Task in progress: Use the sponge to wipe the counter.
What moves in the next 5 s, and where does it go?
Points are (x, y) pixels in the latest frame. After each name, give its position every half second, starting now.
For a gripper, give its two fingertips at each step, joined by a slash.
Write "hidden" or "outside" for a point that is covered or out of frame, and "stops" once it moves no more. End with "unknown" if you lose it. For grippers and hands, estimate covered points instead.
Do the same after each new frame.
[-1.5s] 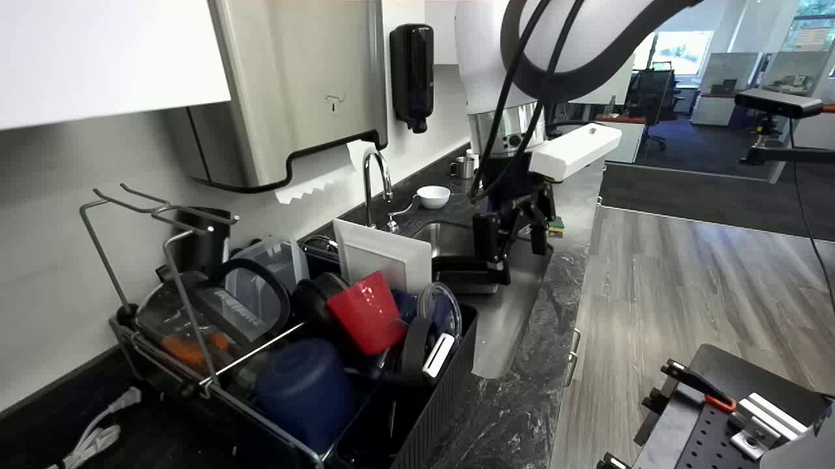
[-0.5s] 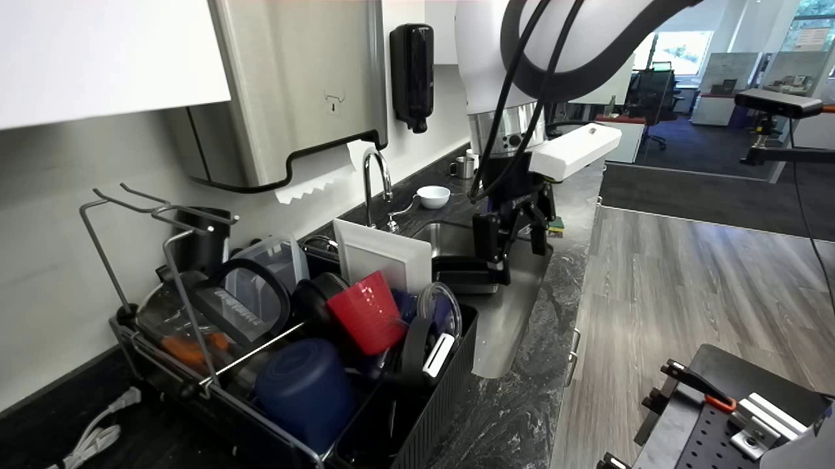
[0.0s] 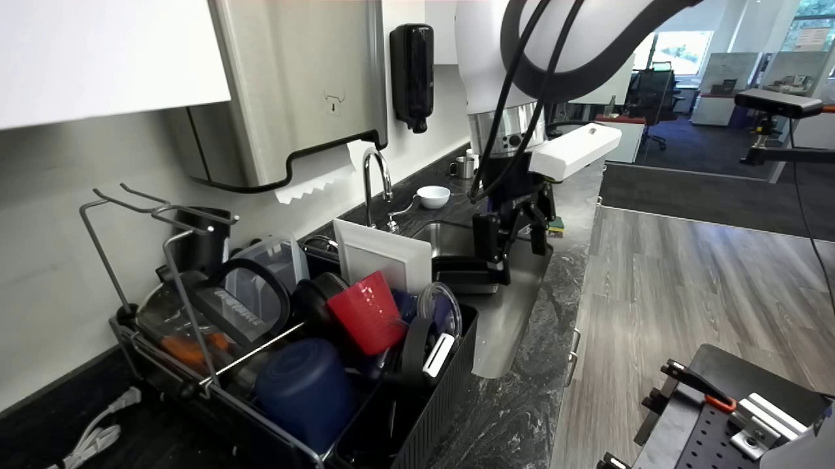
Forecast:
gripper: (538, 255)/(505, 282) (538, 255)/(505, 282) (538, 255)/(505, 282) (538, 255)/(505, 282) (535, 245)/(504, 267) (530, 228)/(502, 244) (539, 208)/(509, 218) (536, 201)/(508, 209) (537, 193)/(510, 201) (534, 188)/(507, 195) (550, 182)/(523, 188)

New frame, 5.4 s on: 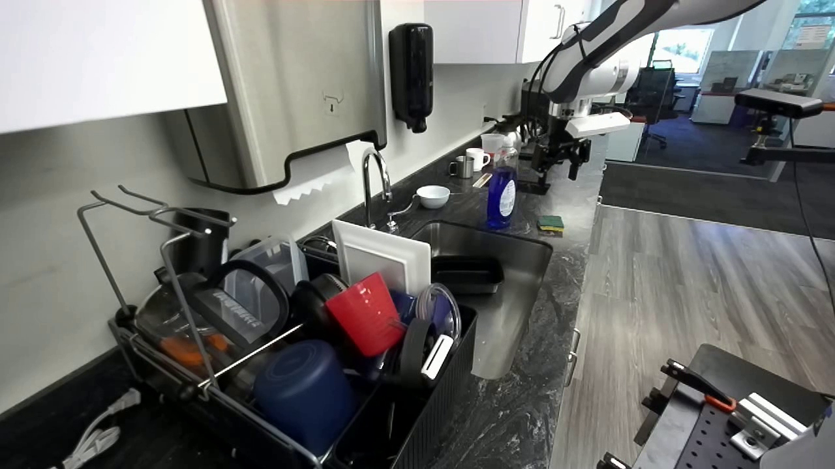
gripper: (570, 179)/(542, 185) (592, 183)/(562, 188) (592, 183)/(561, 187) (582, 189)/(552, 194) (577, 192)/(547, 197) (582, 200)/(553, 204) (578, 204)/(549, 207) (576, 210)/(547, 212) (572, 212)/(543, 213) (575, 216)/(546, 215) (574, 221)/(545, 221)

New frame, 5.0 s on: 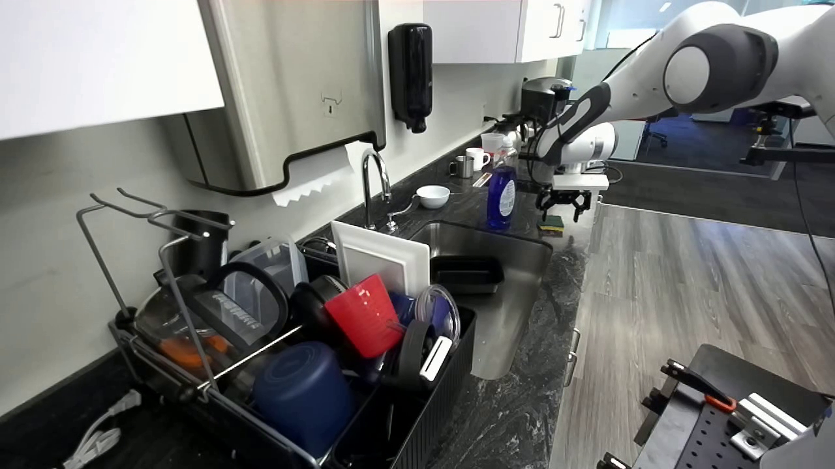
green and yellow sponge: (551, 225) (551, 225) (551, 225) (551, 225) (551, 225) (551, 225) (551, 224) (548, 215) (551, 209) (565, 213) (584, 228)
gripper: (574, 221)/(545, 221) (566, 221)/(538, 220) (563, 224)/(534, 223) (562, 223)/(534, 222) (564, 222)/(535, 221) (566, 223)/(537, 222) (561, 226)/(540, 225) (558, 220)/(538, 220) (557, 209)/(537, 209) (575, 215)/(553, 216) (595, 229)/(572, 232)

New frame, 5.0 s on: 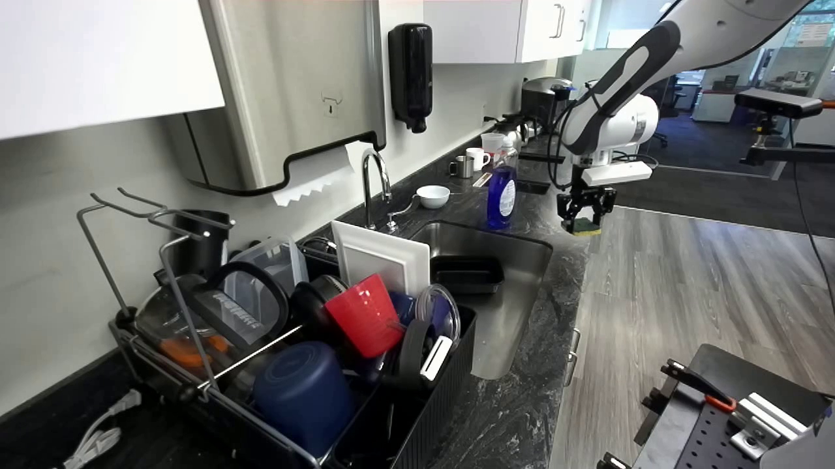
green and yellow sponge: (584, 228) (588, 246) (588, 261) (580, 267) (567, 272) (566, 271) (567, 270) (569, 268) (568, 271) (572, 282) (583, 281)
gripper: (595, 229)/(572, 232) (597, 246)/(574, 250) (597, 261)/(575, 266) (590, 266)/(568, 271) (573, 271)/(553, 277) (583, 264)/(563, 270) (588, 264)/(567, 270) (578, 266)/(558, 273) (575, 270)/(555, 277) (580, 280)/(559, 287) (589, 285)/(568, 292)

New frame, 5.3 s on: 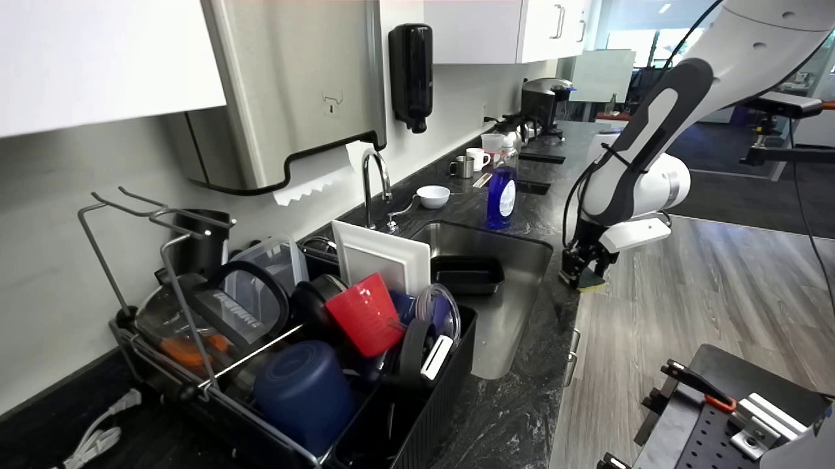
green and yellow sponge: (590, 280) (581, 283) (571, 286) (567, 288) (567, 291) (566, 294) stops
gripper: (597, 279)/(575, 285) (589, 279)/(568, 287) (576, 284)/(556, 292) (575, 284)/(555, 293) (580, 287)/(559, 297) (576, 290)/(553, 300) stops

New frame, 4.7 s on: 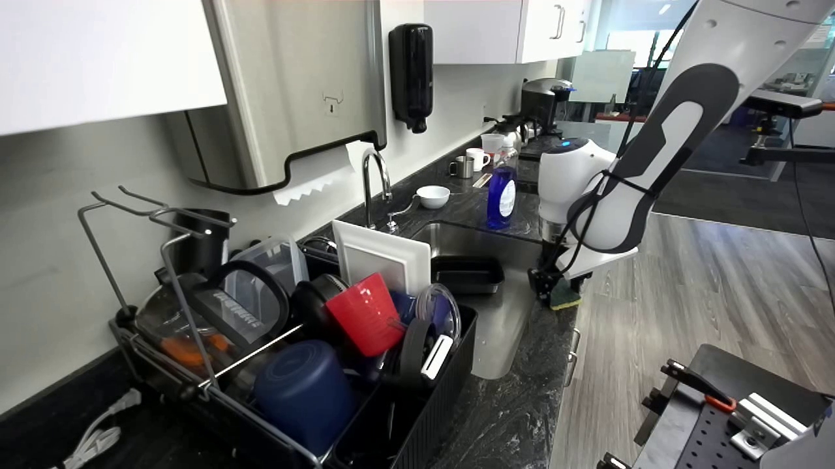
green and yellow sponge: (562, 297) (563, 299) (570, 309) (566, 307) (557, 306) (557, 320) (560, 333) (559, 337) (559, 341) (555, 347) (552, 353)
gripper: (573, 293)/(548, 303) (574, 296)/(548, 305) (581, 308)/(555, 317) (577, 305)/(550, 314) (567, 301)/(542, 309) (561, 318)/(536, 329) (575, 325)/(549, 336) (580, 319)/(554, 329) (572, 328)/(548, 341) (557, 345)/(534, 363) (559, 341)/(536, 359)

